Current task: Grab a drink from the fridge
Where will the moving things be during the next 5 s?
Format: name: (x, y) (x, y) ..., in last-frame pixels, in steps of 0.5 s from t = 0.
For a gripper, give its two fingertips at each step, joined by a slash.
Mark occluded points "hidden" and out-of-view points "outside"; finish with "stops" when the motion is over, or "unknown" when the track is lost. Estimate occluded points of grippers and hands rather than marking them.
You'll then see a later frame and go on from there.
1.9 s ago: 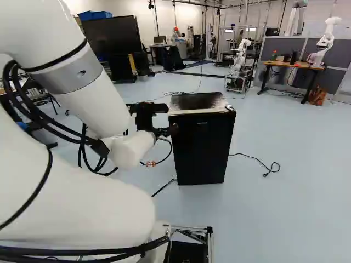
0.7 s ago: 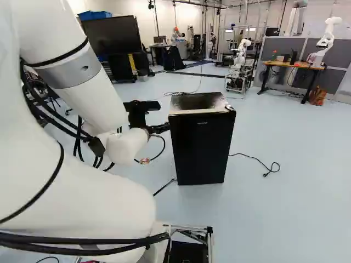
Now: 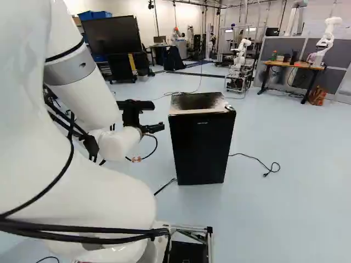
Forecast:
robot's right gripper: (138, 122)/(162, 123) (135, 121)/(159, 123) (135, 118)/(158, 123) (137, 121)/(159, 127) (140, 123)/(160, 129) (142, 123)/(160, 130) (147, 124)/(162, 133) (150, 126)/(163, 134) (152, 125)/(165, 134) (156, 125)/(168, 134) (160, 125)/(171, 134)

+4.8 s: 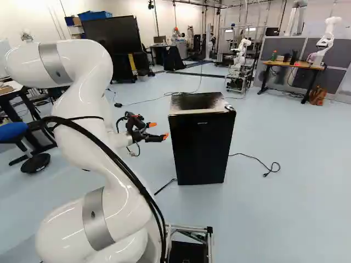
black mini fridge door: (201, 148) (201, 148) (201, 148) (201, 148) (201, 149) (202, 152) (205, 155) (207, 159) stops
robot's right gripper: (158, 125)/(170, 134) (162, 124)/(173, 134) (165, 120)/(177, 131) (169, 120)/(180, 131) (170, 120)/(181, 131) (173, 125)/(183, 137) (174, 133)/(184, 146) (175, 138)/(185, 152) (176, 139)/(185, 153) (177, 140)/(186, 156) (179, 140)/(187, 157)

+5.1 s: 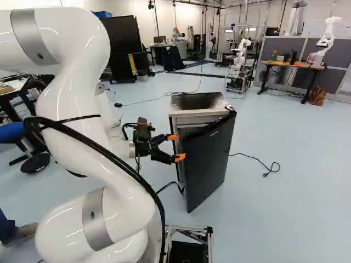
black mini fridge door: (208, 161) (209, 161) (211, 163) (216, 165) (223, 167) (230, 169) (238, 170) (246, 171) (251, 170) stops
robot's right gripper: (179, 139)/(187, 156) (185, 137)/(192, 156) (195, 137)/(200, 158) (206, 140)/(209, 163) (220, 148)/(217, 173) (235, 152)/(228, 178) (251, 157)/(240, 184) (267, 160)/(253, 187) (282, 156)/(268, 183) (283, 154)/(272, 181) (276, 151)/(275, 180)

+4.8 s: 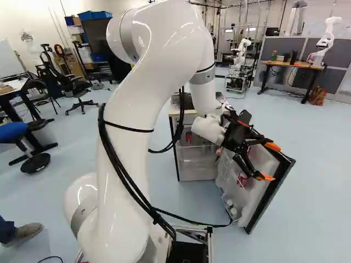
robot's right gripper: (280, 152)/(274, 181) (269, 149)/(274, 177) (256, 146)/(267, 172) (241, 145)/(258, 168) (225, 143)/(246, 162) (213, 138)/(235, 151) (200, 138)/(223, 146) (189, 138)/(211, 142) (185, 141)/(207, 144) (185, 145)/(206, 148) (185, 146)/(206, 150)

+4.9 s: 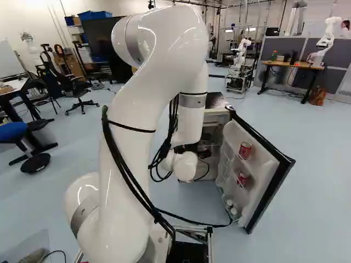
robot's right gripper: (185, 146)/(206, 149) (185, 147)/(205, 150) (184, 147)/(204, 150) (184, 146)/(203, 149) (184, 146)/(203, 149) (185, 148)/(203, 151) (186, 147)/(204, 149) (188, 144)/(204, 145) (189, 141)/(205, 141) (190, 139)/(206, 138) (192, 139)/(207, 138)

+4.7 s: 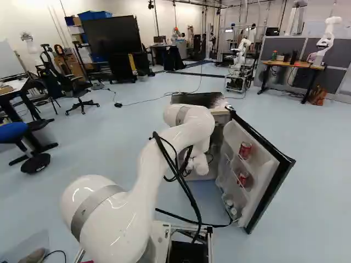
robot's right gripper: (191, 138)/(206, 138) (193, 140)/(208, 139) (194, 138)/(209, 138) (194, 135)/(209, 134) (194, 134)/(209, 133) (194, 133)/(209, 131) stops

